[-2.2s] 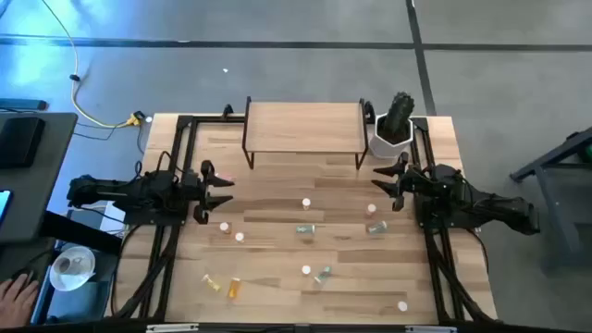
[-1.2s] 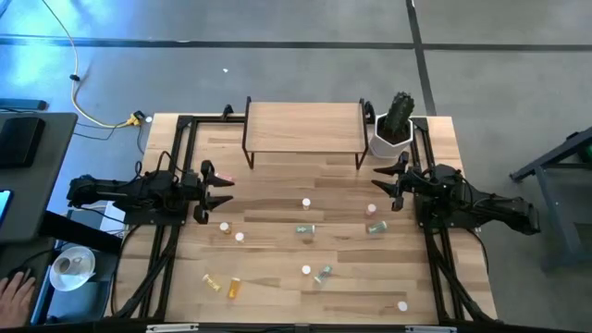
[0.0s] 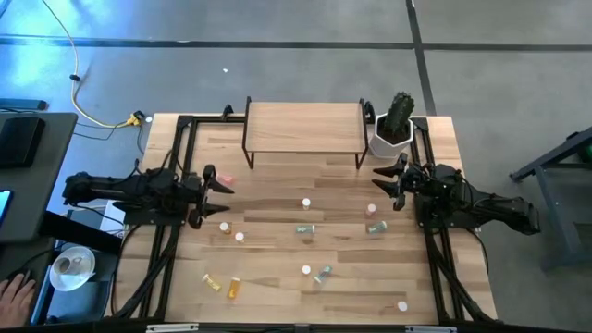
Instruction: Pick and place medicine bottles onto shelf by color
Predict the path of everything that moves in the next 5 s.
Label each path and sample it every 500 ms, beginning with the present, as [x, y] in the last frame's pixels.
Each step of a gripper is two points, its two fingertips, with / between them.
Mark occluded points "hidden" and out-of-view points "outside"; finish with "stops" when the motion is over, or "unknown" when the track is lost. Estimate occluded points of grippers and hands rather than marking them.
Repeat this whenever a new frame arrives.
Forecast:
orange medicine bottle: [225, 228] [225, 228] [225, 228] [225, 228] [225, 228] [225, 228] hidden hidden hidden hidden [253, 165]
robot's left gripper: [234, 194]/[231, 209] [237, 190]/[234, 204] [226, 201]/[225, 214] [225, 213]/[224, 226] [224, 216]/[223, 230] [224, 218]/[223, 232] [224, 218]/[224, 232] [224, 219]/[224, 231] [224, 222]/[224, 229] [227, 219]/[228, 226] [246, 186]/[246, 194]

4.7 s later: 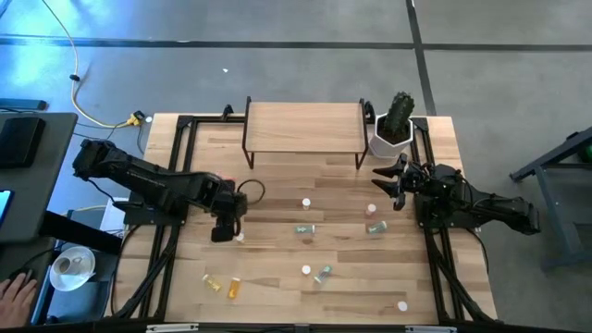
orange medicine bottle: hidden [253, 165] [257, 98] hidden hidden hidden hidden hidden hidden hidden hidden
robot's left gripper: [236, 213]/[235, 220] [251, 157]/[251, 165] [251, 95]/[254, 102] [255, 96]/[258, 102] [257, 107]/[260, 113] [258, 111]/[261, 117] [259, 113]/[262, 118] [259, 114]/[263, 120] [260, 113]/[263, 118] [259, 111]/[263, 117] [258, 108]/[262, 117]

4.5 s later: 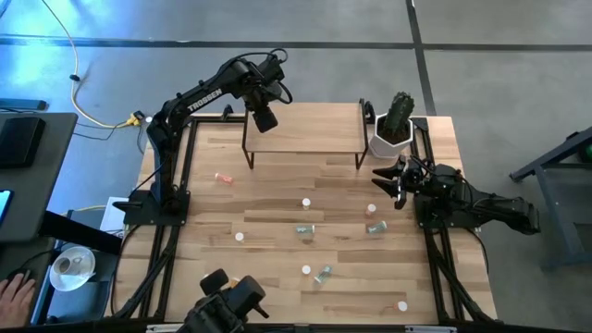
robot's left gripper: [259, 111]/[263, 117] [258, 108]/[262, 117] [258, 108]/[262, 117] [258, 97]/[263, 106] [266, 109]/[270, 118] [264, 137]/[267, 146] [266, 167]/[268, 177] [265, 189]/[265, 199] stops
robot's right gripper: [371, 179]/[372, 172] [371, 179]/[372, 172] [371, 179]/[372, 172] [371, 179]/[372, 172] [372, 179]/[372, 171] [378, 172]/[378, 163] [372, 166]/[373, 157] [343, 179]/[344, 170] [321, 196]/[321, 183] [310, 202]/[310, 190] [304, 208]/[304, 196]

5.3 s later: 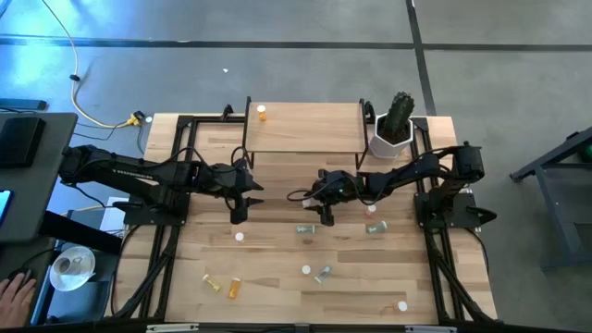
yellow medicine bottle: [306, 203] [306, 204] [306, 204] [301, 197] [293, 169] [291, 134] [292, 112] [291, 101] [289, 109] [288, 115] [288, 117]
robot's right gripper: [304, 208]/[304, 197] [304, 210]/[303, 198] [304, 207]/[303, 201] [299, 202]/[298, 196] [286, 171]/[287, 164] [290, 121]/[291, 115] [293, 92]/[296, 86] [286, 108]/[288, 102] [284, 115]/[286, 109] stops

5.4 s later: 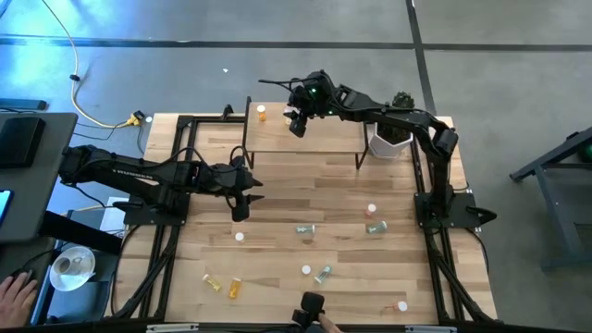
robot's left gripper: [263, 186]/[264, 197] [260, 188]/[261, 198] [246, 197]/[248, 207] [227, 186]/[232, 194] [228, 181]/[232, 190] [229, 172]/[232, 181] [221, 174]/[222, 183] [225, 182]/[225, 192] [223, 177]/[223, 186] stops
robot's right gripper: [285, 114]/[288, 105] [297, 116]/[300, 107] [306, 135]/[308, 126] [311, 140]/[314, 131] stops

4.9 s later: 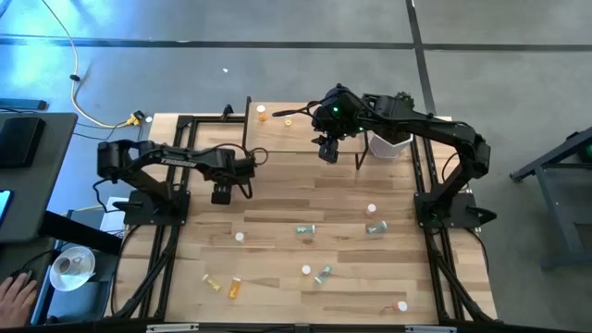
pink medicine bottle: hidden hidden hidden hidden hidden [275, 197] [295, 187] [296, 184] stops
robot's left gripper: [226, 175]/[224, 184] [226, 175]/[224, 184] [224, 181]/[224, 186] [231, 185]/[231, 190] [253, 191]/[255, 195] [282, 195]/[284, 197] [299, 181]/[300, 182] [303, 176]/[302, 177] stops
robot's right gripper: [313, 141]/[315, 132] [313, 141]/[315, 132] [313, 141]/[315, 132] [313, 141]/[315, 132] [318, 159]/[318, 148] [321, 193]/[316, 183] [317, 196]/[310, 188] [312, 191]/[304, 186] [305, 188]/[297, 186] [300, 185]/[291, 184] [298, 183]/[293, 182]

